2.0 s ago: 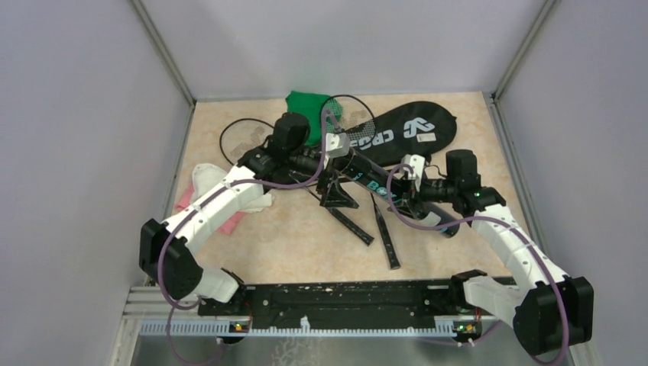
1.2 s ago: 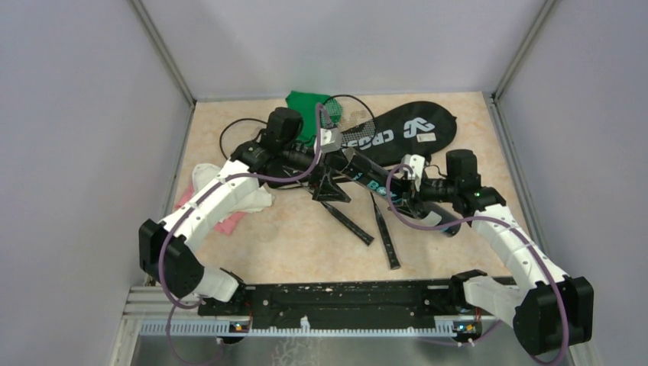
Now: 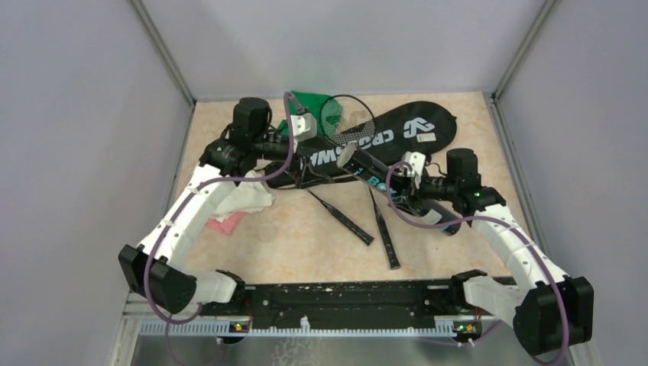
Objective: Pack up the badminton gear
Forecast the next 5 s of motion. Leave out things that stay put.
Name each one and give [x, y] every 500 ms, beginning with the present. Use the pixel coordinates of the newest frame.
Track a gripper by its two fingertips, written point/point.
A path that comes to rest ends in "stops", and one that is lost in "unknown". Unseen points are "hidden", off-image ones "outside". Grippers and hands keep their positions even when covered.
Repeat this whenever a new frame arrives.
black shuttlecock tube: [399, 191] [399, 191] [397, 200] [396, 210] [394, 204] [394, 197] stops
translucent tube lid: [270, 244] [270, 244] [270, 244] [270, 244] [270, 244] [270, 244] [270, 244] [270, 243] [269, 242] [267, 239] [280, 212]
robot's left gripper: [332, 149]/[334, 179] [317, 140]/[324, 169] [300, 168]/[308, 196] [288, 189]/[298, 215] [282, 204]/[290, 229] [272, 226]/[279, 249] [268, 228]/[274, 247] [267, 234]/[270, 245] [268, 238]/[269, 241] [274, 238]/[274, 238] [282, 224]/[282, 224]
robot's right gripper: [389, 202]/[395, 182] [389, 201]/[395, 182] [392, 219]/[392, 198] [394, 227]/[391, 206] [387, 218]/[388, 198] [384, 209]/[387, 190] stops

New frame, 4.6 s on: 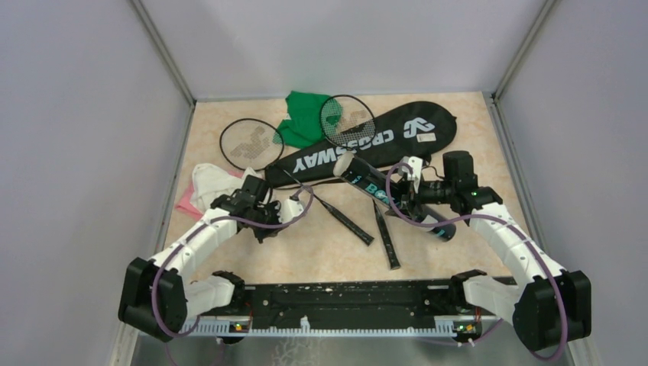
translucent tube lid: [267, 238] [283, 205] [299, 173] [318, 172] [332, 171] [334, 171] [334, 176] [335, 183] [336, 190] stops
robot's left gripper: [276, 235]/[276, 235] [284, 218]/[284, 218] [302, 184]/[302, 184] [320, 175]/[320, 175] [332, 179]/[332, 179] [334, 179]/[334, 179] [335, 185]/[335, 185] [336, 194]/[336, 194] [337, 202]/[337, 202] [337, 202]/[336, 210] [338, 203]/[336, 212]

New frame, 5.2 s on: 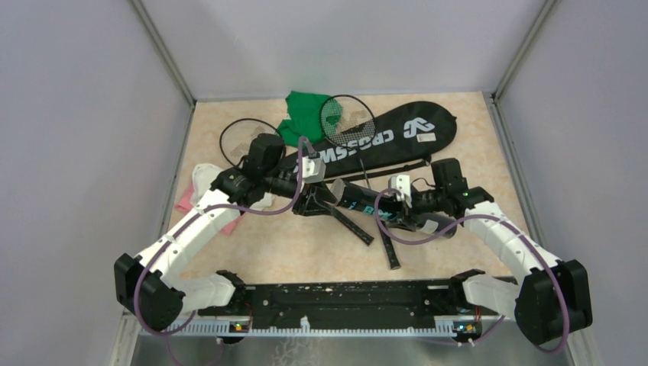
black shuttlecock tube: [395, 210] [395, 211] [396, 212] [397, 212] [396, 212] [395, 212] [396, 209] [415, 210] [434, 211] [450, 213] [449, 218]
translucent tube lid: [336, 192] [336, 193] [336, 194] [336, 195] [335, 194] [336, 193] [338, 185] [359, 179] [380, 173] [399, 169] [397, 177]
robot's left gripper: [338, 204]/[337, 214] [340, 202]/[339, 213] [341, 201]/[338, 215] [341, 198]/[338, 216] [335, 201]/[333, 218] [336, 200]/[333, 218] [319, 173]/[321, 197] [299, 146]/[312, 175] [290, 140]/[308, 165] stops
robot's right gripper: [386, 223]/[386, 203] [386, 224]/[387, 203] [387, 224]/[387, 204] [387, 225]/[388, 205] [386, 226]/[386, 205] [386, 226]/[387, 206] [385, 220]/[387, 200] [395, 195]/[405, 179] [423, 189]/[438, 177] [437, 219]/[450, 206] [437, 229]/[453, 209]

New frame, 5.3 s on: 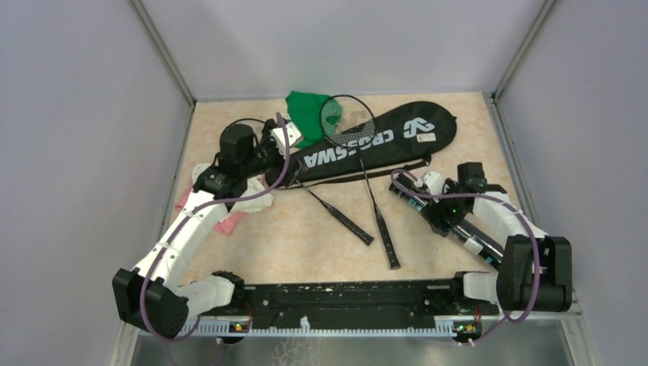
black badminton racket: [366, 178] [366, 178] [366, 178] [363, 177] [361, 175] [351, 177] [328, 201] [317, 214] stops
robot's left gripper: [289, 143]/[307, 167] [281, 138]/[303, 158] [252, 137]/[279, 148] [246, 135]/[274, 145] [246, 135]/[273, 146] [233, 128]/[262, 136] [224, 111]/[255, 118] [229, 114]/[259, 121] [230, 114]/[260, 122] [231, 114]/[261, 123] [238, 116]/[267, 127]
robot's right gripper: [435, 230]/[451, 209] [402, 198]/[417, 175] [366, 182]/[379, 166] [362, 179]/[370, 171] [363, 179]/[365, 178] [354, 172]/[355, 172] [332, 211]/[332, 210] [321, 217]/[321, 217] [313, 220]/[317, 213] [320, 195]/[332, 174] [401, 151]/[421, 149]

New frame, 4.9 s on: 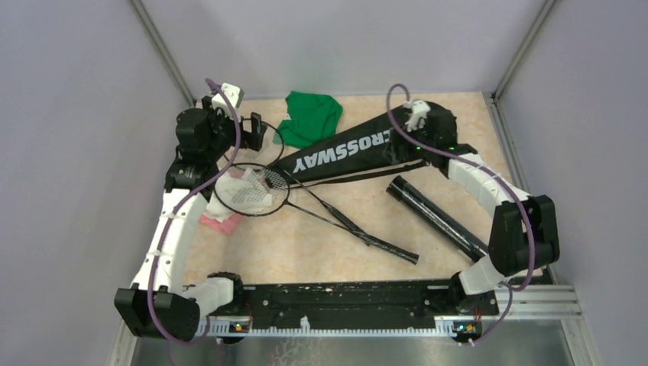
black badminton racket: [298, 182] [298, 182] [298, 182] [298, 182] [299, 181] [306, 177] [316, 172] stops
black Crossway racket bag: [371, 143] [371, 143] [370, 142] [370, 141] [375, 134] [389, 112] [404, 88] [399, 88] [388, 99] [383, 104] [383, 105]
robot's left gripper: [235, 115]/[265, 125] [241, 117]/[269, 127] [243, 117]/[270, 128] [244, 118]/[272, 129] [245, 118]/[272, 129] [250, 119]/[276, 131] [263, 123]/[285, 136] [285, 113]/[306, 131] [364, 83]/[382, 106] [386, 91]/[399, 108] [389, 98]/[396, 108]
robot's right gripper: [383, 153]/[403, 147] [427, 150]/[444, 157] [425, 153]/[437, 161] [427, 150]/[430, 152] [435, 131]/[435, 131] [449, 83]/[450, 84] [466, 30]/[466, 30] [431, 24]/[431, 24] [420, 18]/[421, 18] [409, 29]/[409, 29] [408, 30]/[409, 30]

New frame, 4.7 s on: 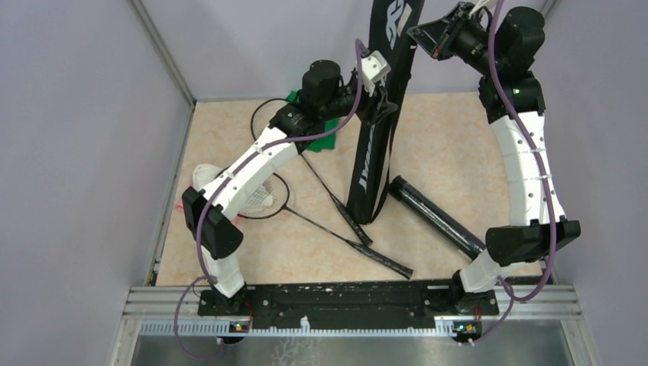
black shuttlecock tube: [441, 220] [441, 220] [441, 220] [441, 220] [441, 220] [441, 220] [441, 220] [441, 220] [445, 223] [450, 227] [453, 230]
black Crossway racket bag: [383, 105] [383, 105] [383, 105] [382, 102] [382, 98] [378, 92] [333, 87] [291, 116] [264, 137] [242, 135] [228, 132]
robot's left gripper: [388, 94]/[397, 106] [389, 100]/[394, 108] [385, 103]/[391, 113] [382, 100]/[388, 107] [386, 101]/[386, 101] [368, 60]/[368, 60] [330, 57]/[330, 57] [278, 95]/[278, 95] [242, 116]/[242, 116] [221, 120]/[221, 120] [208, 115]/[208, 115]
robot's right gripper: [409, 29]/[409, 29] [408, 30]/[408, 30] [407, 30]/[408, 30] [407, 32]/[407, 32] [404, 34]/[405, 34] [402, 31]/[423, 25] [386, 66]/[403, 55] [360, 135]/[373, 124] [332, 198]/[338, 184] [310, 230]/[313, 220] [303, 226]/[305, 222]

